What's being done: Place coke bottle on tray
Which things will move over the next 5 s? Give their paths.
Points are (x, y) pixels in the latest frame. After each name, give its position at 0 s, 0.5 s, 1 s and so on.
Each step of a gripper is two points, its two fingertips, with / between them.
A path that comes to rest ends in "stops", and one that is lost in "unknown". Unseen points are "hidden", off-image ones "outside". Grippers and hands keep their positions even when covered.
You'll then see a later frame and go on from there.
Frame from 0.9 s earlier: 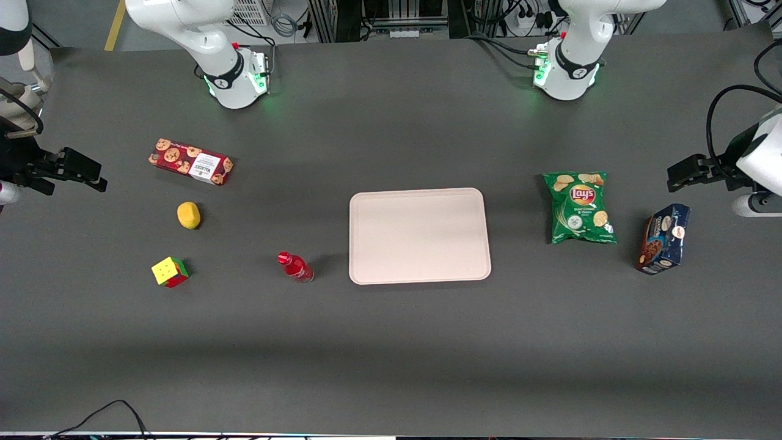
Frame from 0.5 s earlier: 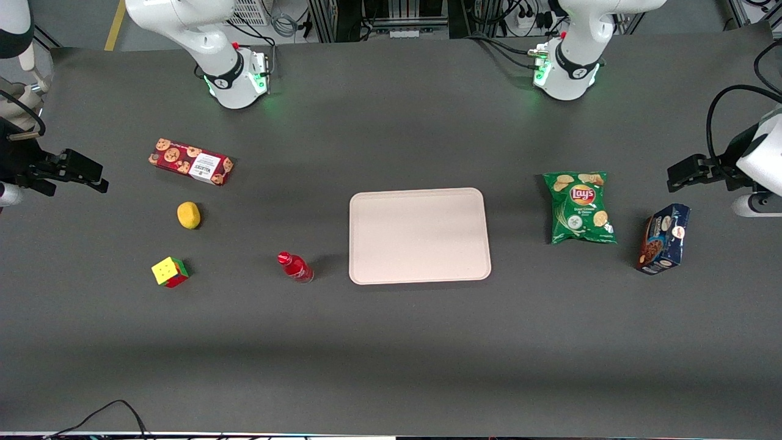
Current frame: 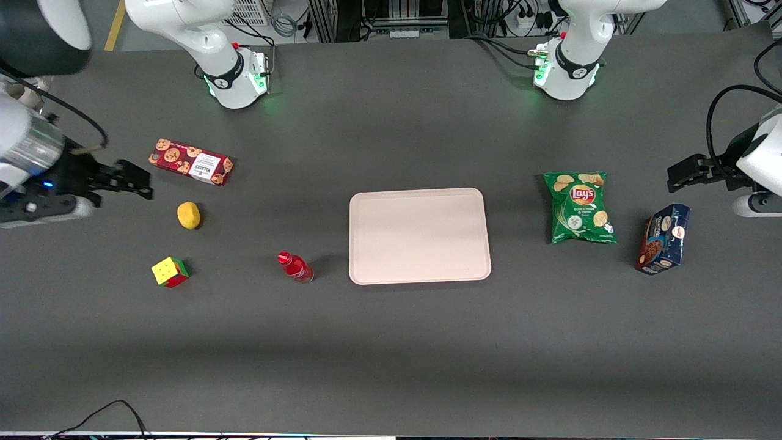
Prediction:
red coke bottle: (296, 266) (296, 266) (296, 266) (296, 266) (296, 266) (296, 266) (296, 266) (270, 249) (287, 239) (326, 233) (364, 227)
gripper: (102, 202)/(149, 195) (214, 247)/(256, 240) (262, 262)/(299, 256) (268, 262)/(304, 256) (274, 262)/(299, 258) (280, 262)/(296, 259) (281, 262)/(294, 260) (256, 247)/(270, 245) (240, 215)/(256, 213) (305, 193)/(321, 191) (354, 214)/(368, 214)

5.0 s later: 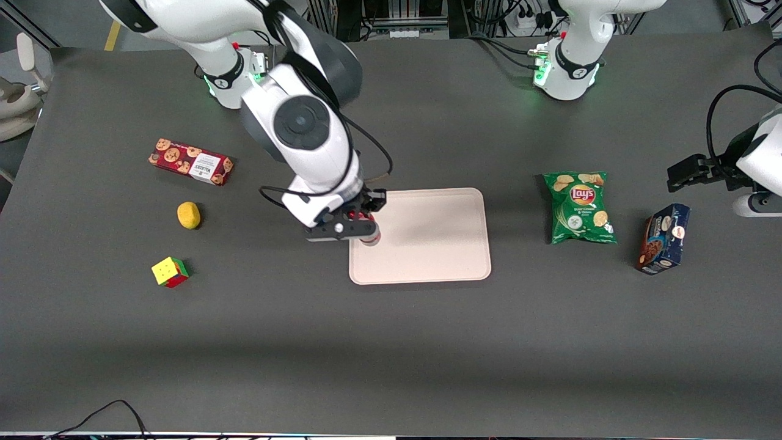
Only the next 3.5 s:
red coke bottle: (364, 227) (370, 233) (376, 238) stops
gripper: (354, 214)/(368, 214) (368, 232)/(382, 231) (369, 232)/(382, 232) (369, 232)/(381, 232) (363, 233)/(390, 233) (319, 246)/(358, 250) (204, 236)/(246, 239) (116, 212)/(159, 214)

